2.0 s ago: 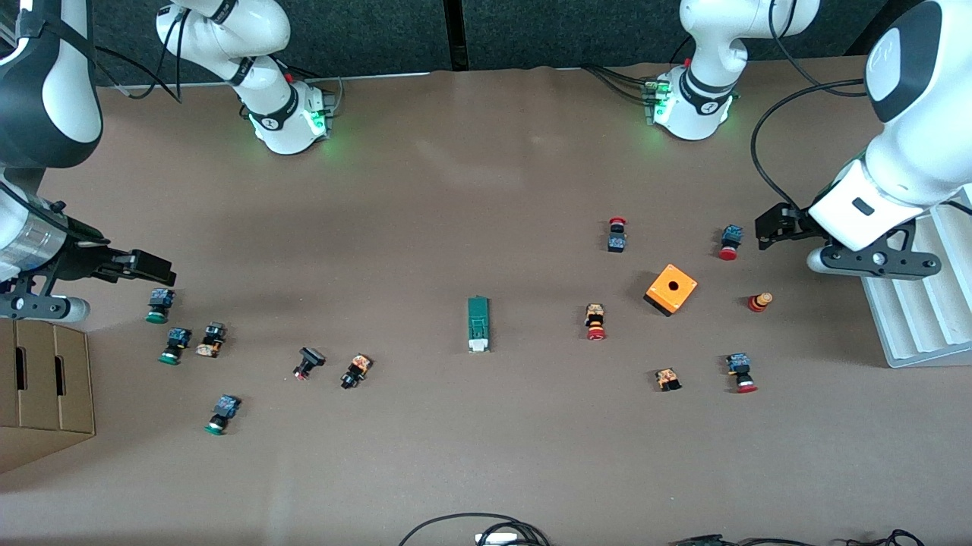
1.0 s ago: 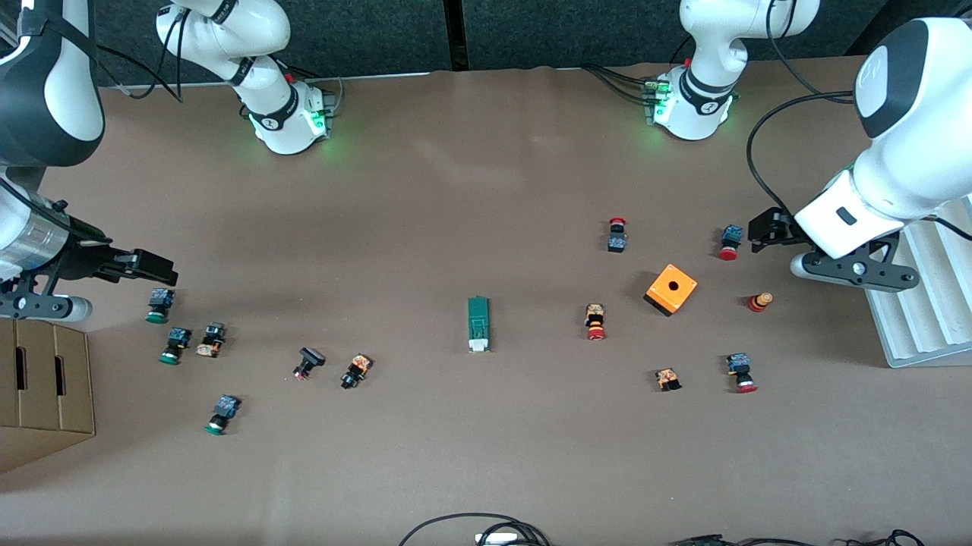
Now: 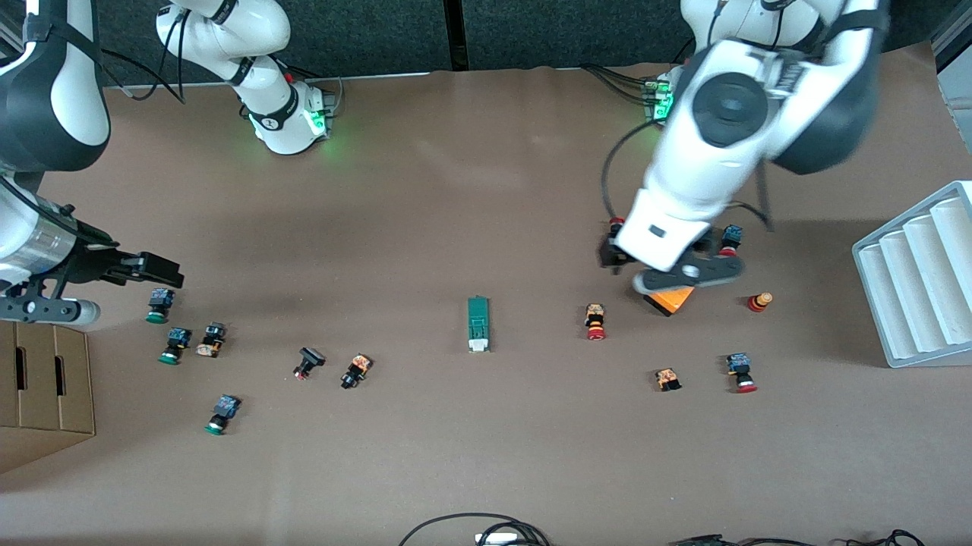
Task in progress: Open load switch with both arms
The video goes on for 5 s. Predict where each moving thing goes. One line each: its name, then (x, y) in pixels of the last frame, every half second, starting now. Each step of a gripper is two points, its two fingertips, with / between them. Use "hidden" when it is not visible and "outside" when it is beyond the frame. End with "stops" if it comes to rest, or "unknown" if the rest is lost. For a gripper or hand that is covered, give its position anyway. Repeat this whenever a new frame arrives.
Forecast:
robot's left gripper: (617, 271)/(672, 261) (523, 268)/(573, 255) (476, 292)/(522, 277) (454, 296)/(495, 283) (449, 291)/(487, 283) (456, 300)/(491, 294) (466, 306)/(497, 301) (465, 303)/(491, 300) stops
robot's right gripper: (128, 280)/(179, 283) (141, 285)/(191, 287) (154, 290)/(206, 284) (220, 291)/(270, 278) (217, 292)/(267, 279) (216, 292)/(267, 279) (215, 293)/(266, 280) (210, 295)/(260, 284) (210, 303)/(259, 292) (226, 308)/(274, 295) (277, 318)/(323, 302)

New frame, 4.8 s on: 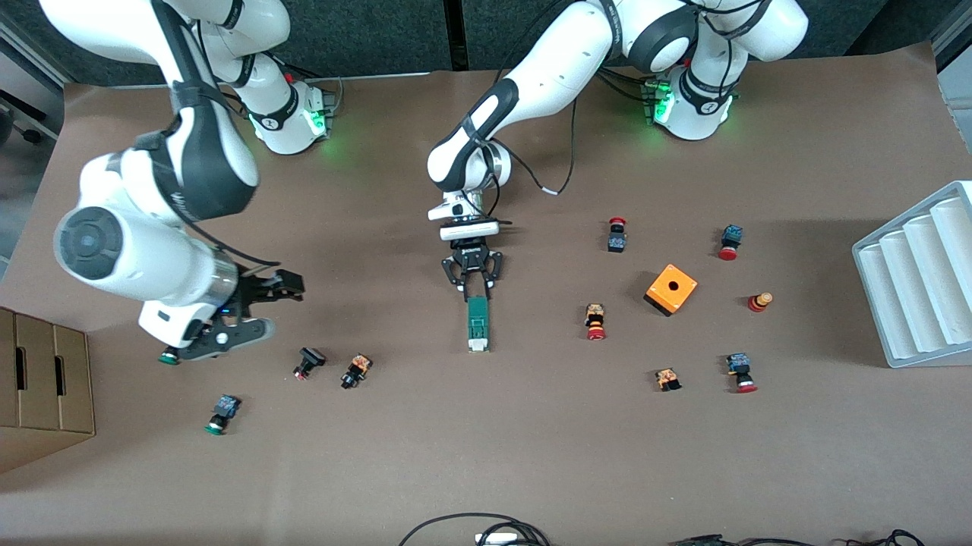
robot's right gripper: (251, 312)/(299, 297) (304, 323)/(348, 305) (359, 328)/(399, 307) (382, 336)/(419, 313) (396, 349)/(428, 318) (408, 352)/(437, 318) (437, 347)/(458, 309) (443, 360)/(456, 321) (453, 369)/(465, 330) (462, 370)/(473, 331) (468, 366)/(477, 328)

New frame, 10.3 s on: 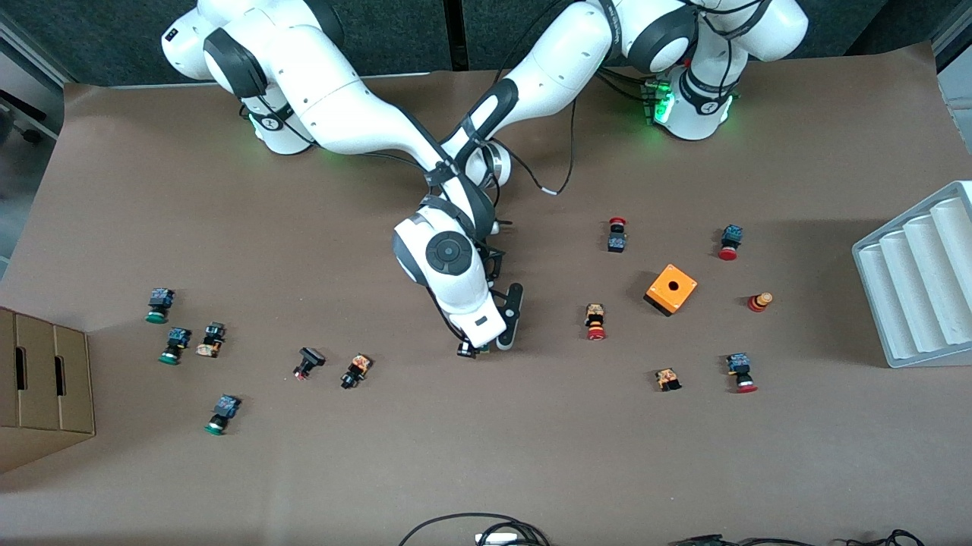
robot's right gripper: (476, 352)/(482, 330) (477, 350)/(482, 328) (475, 348)/(480, 325) (473, 345)/(478, 323) (473, 342)/(478, 321) (472, 336)/(477, 316) (473, 332)/(478, 311) (473, 330)/(477, 309) (474, 326)/(478, 305) (475, 320)/(479, 301) (478, 315)/(482, 296)

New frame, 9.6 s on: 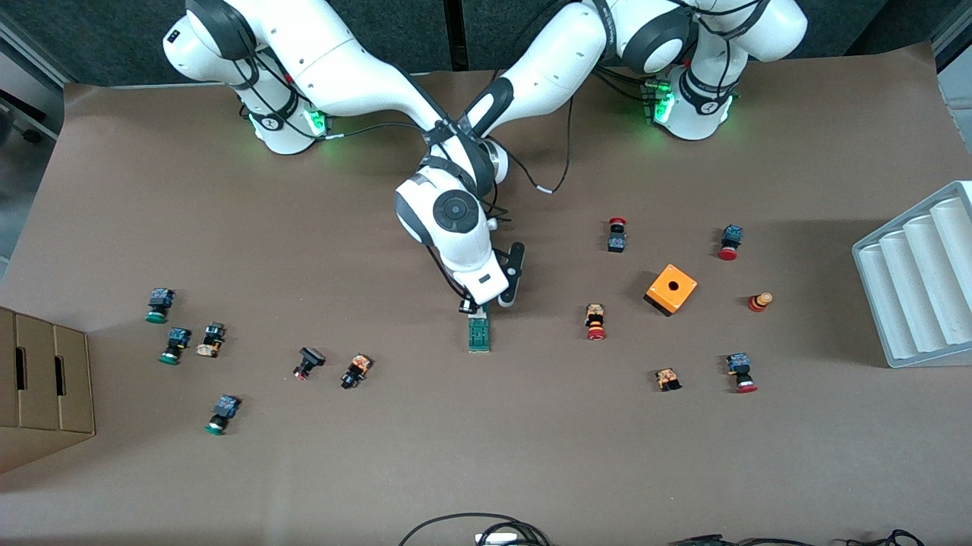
robot's right gripper: (476, 307)/(481, 290) (479, 308)/(483, 291) (480, 310)/(484, 293) (480, 310)/(484, 293) (480, 310)/(484, 293) (480, 312)/(485, 292) (477, 320)/(487, 283) (469, 312)/(485, 275) (456, 306)/(480, 270) (429, 312)/(460, 276) (391, 318)/(428, 284)

